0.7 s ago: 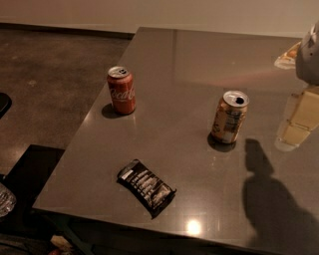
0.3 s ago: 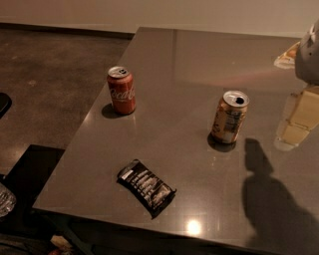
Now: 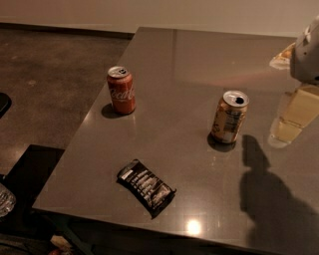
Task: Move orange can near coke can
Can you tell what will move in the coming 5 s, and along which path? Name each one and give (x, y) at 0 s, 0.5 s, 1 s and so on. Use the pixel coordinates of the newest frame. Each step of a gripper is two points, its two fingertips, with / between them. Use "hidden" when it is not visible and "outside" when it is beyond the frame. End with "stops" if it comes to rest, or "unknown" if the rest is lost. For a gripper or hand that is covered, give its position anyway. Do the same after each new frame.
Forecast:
orange can: (230, 118) (230, 118) (230, 118) (230, 118) (230, 118) (223, 112) (216, 107) (203, 102) (179, 97) (159, 93) (150, 93)
robot gripper: (276, 142)/(272, 63) (257, 140)/(257, 68) (245, 138)/(246, 73) (237, 136)/(239, 78) (228, 133)/(231, 82) (221, 123)/(222, 82) (213, 113)/(213, 81) (200, 104)/(199, 80) (176, 99)/(174, 76) (155, 95)/(153, 74) (146, 95)/(143, 75)

